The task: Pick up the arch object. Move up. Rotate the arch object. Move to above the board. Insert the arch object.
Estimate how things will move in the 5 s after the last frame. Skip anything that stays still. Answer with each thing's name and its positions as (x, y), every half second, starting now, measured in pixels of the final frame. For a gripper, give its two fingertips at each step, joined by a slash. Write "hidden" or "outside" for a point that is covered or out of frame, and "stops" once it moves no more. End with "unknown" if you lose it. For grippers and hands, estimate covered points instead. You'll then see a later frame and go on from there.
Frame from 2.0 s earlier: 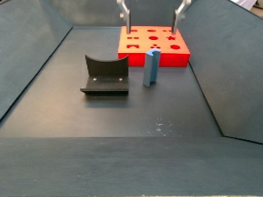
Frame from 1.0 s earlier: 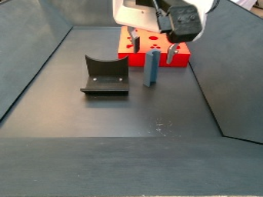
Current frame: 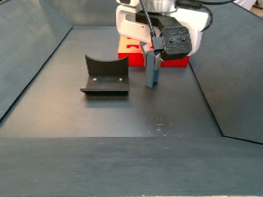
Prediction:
blue arch block: (153, 68) (153, 62) (153, 55) (153, 48) (160, 34) (167, 20) (173, 8) (173, 8) (174, 8) (175, 8) (175, 24)
gripper: (146, 64)/(158, 69) (146, 63)/(158, 67) (145, 60)/(156, 64) (146, 45)/(159, 49) (154, 30)/(168, 34) (163, 2)/(179, 5) outside outside outside outside/(176, 0) (169, 16)/(173, 21)

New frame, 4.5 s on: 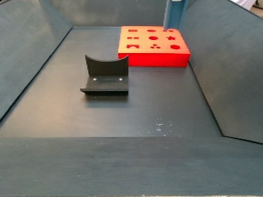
blue arch block: (175, 8) (175, 24) (171, 45) (167, 60) (166, 66) stops
gripper: outside/(176, 0) (169, 16)/(173, 21) (166, 38)/(169, 45) (163, 55)/(165, 62) (160, 54)/(165, 70) (163, 36)/(169, 50) (161, 33)/(175, 47) (156, 34)/(180, 46) (153, 36)/(183, 44) (151, 38)/(184, 42) (151, 39)/(184, 40)

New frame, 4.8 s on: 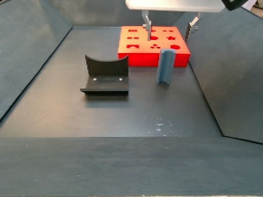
blue arch block: (166, 66) (166, 66) (165, 65) (160, 58) (151, 35) (143, 12) (137, 0) hidden hidden hidden hidden
gripper: (151, 39)/(184, 41) (152, 45)/(183, 45) (150, 61)/(179, 61) (153, 59)/(166, 58) (143, 36)/(157, 36) (134, 8)/(150, 8) outside outside outside outside outside

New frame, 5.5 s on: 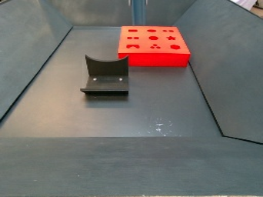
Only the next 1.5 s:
blue arch block: (138, 6) (134, 25) (134, 34) (134, 42)
gripper: (131, 4)/(144, 3) (128, 26)/(140, 26) (128, 31)/(139, 31) (129, 41)/(140, 41)

